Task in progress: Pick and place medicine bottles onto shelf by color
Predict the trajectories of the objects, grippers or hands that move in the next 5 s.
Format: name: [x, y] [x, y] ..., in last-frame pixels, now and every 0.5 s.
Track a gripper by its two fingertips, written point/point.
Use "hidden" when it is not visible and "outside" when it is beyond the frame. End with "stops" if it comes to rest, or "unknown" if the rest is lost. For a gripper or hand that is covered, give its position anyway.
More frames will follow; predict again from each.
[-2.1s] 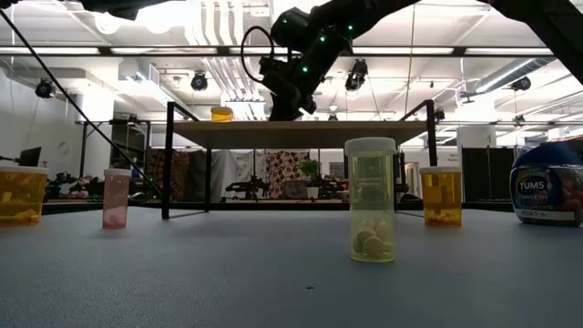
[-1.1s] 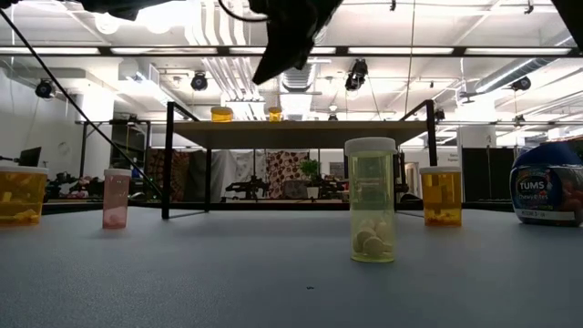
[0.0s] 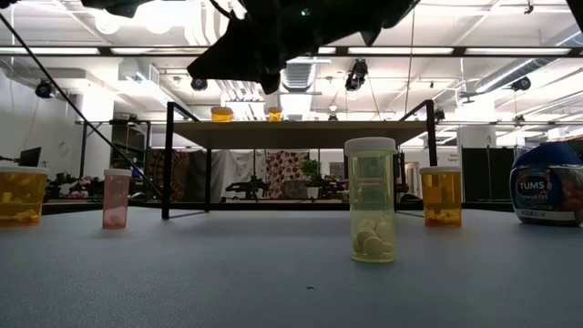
pink pill bottle: [116, 199] [116, 199] [115, 199] [114, 199] [114, 199] [129, 187] [185, 120] [220, 107] [247, 110] [270, 113] [273, 115]
robot's right gripper: [192, 69]/[192, 69] [147, 85]/[150, 87] [106, 159]/[130, 158] [106, 176]/[130, 172] [105, 176]/[118, 175] [116, 170]/[127, 169] [177, 88]/[182, 95] [233, 18]/[236, 27] [252, 80]/[257, 86] [263, 105]/[268, 108] [268, 105]/[273, 109]

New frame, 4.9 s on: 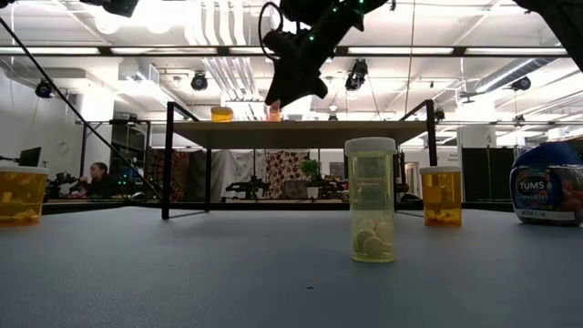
robot's right gripper: [267, 105]/[273, 109] [266, 104]/[275, 110] [267, 83]/[275, 88] [269, 100]/[269, 100] [271, 109]/[271, 109] [269, 108]/[269, 108] [271, 104]/[271, 104] [274, 107]/[275, 107] [272, 112]/[272, 112] [274, 108]/[275, 108] [272, 102]/[273, 102]

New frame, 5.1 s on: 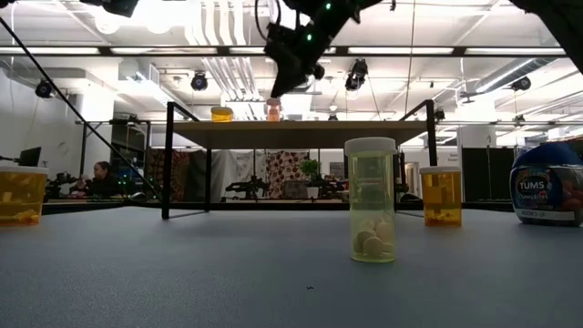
robot's right gripper: [272, 95]/[272, 95] [300, 110]/[300, 110] [282, 117]/[282, 117] [280, 117]/[281, 117] [277, 118]/[277, 118] [286, 90]/[287, 90] [317, 71]/[317, 71] [357, 103]/[357, 104] [332, 98]/[331, 100] [375, 23]/[346, 67] [404, 124]/[362, 147]

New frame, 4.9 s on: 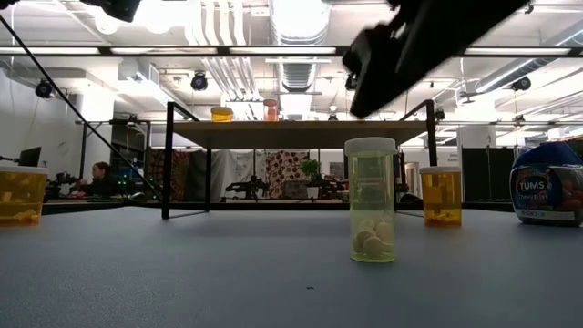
pale yellow pill bottle: [372, 200] [371, 198] [369, 197] [343, 168] [299, 119] [265, 82] [268, 93] [271, 103] [272, 109] stops
robot's right gripper: [402, 87]/[359, 120] [391, 167]/[354, 178] [372, 166]/[353, 172] [290, 63]/[285, 79] [233, 24]/[239, 34] [262, 80]/[269, 85] [266, 94]/[273, 98] [267, 96]/[274, 100] [266, 82]/[277, 90] [288, 94]/[293, 97] [284, 109]/[285, 109]

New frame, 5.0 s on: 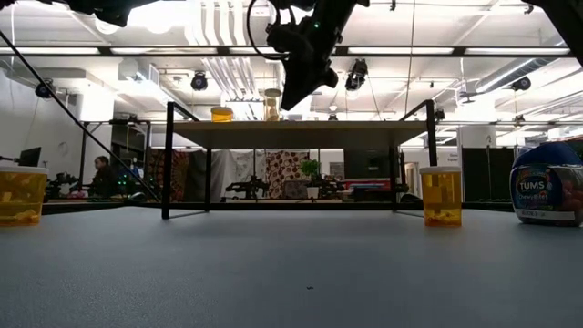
robot's left gripper: outside outside outside [166, 1]/[165, 1] [157, 64]/[157, 62] [32, 146]/[33, 146] [19, 156]/[27, 158] [7, 154]/[29, 159] [7, 154]/[29, 159] [4, 154]/[31, 159] outside/[29, 173]
robot's right gripper: [284, 109]/[285, 109] [281, 113]/[282, 113] [284, 107]/[285, 107] [304, 87]/[303, 87] [347, 53]/[344, 54] [366, 69]/[363, 69] [366, 67]/[363, 68] [364, 71]/[361, 71] [354, 103]/[351, 103] stops

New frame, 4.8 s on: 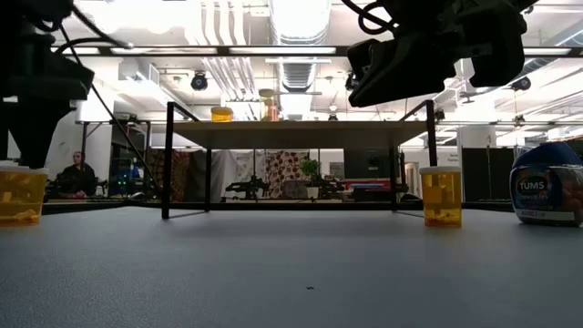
large amber pill bottle: [19, 196] [19, 196] [19, 196] [16, 195] [16, 189] [89, 178] [209, 166] [226, 177] [216, 193] stops
robot's left gripper: outside/[33, 163] [5, 162]/[41, 172] [6, 170]/[42, 187] [9, 176]/[39, 192] [15, 178]/[33, 188] [66, 165]/[81, 169] [242, 135]/[252, 120] [217, 167]/[228, 161] [216, 166]/[228, 160] [224, 111]/[213, 103] [217, 48]/[194, 42]
robot's right gripper: [356, 102]/[353, 102] [356, 103]/[353, 103] [357, 104]/[354, 104] [357, 104]/[354, 104] [357, 104]/[354, 104] [357, 104]/[354, 104] [356, 103]/[353, 103] [355, 102]/[353, 102] [345, 87]/[343, 88] [332, 53]/[322, 67] [278, 69]/[272, 88]

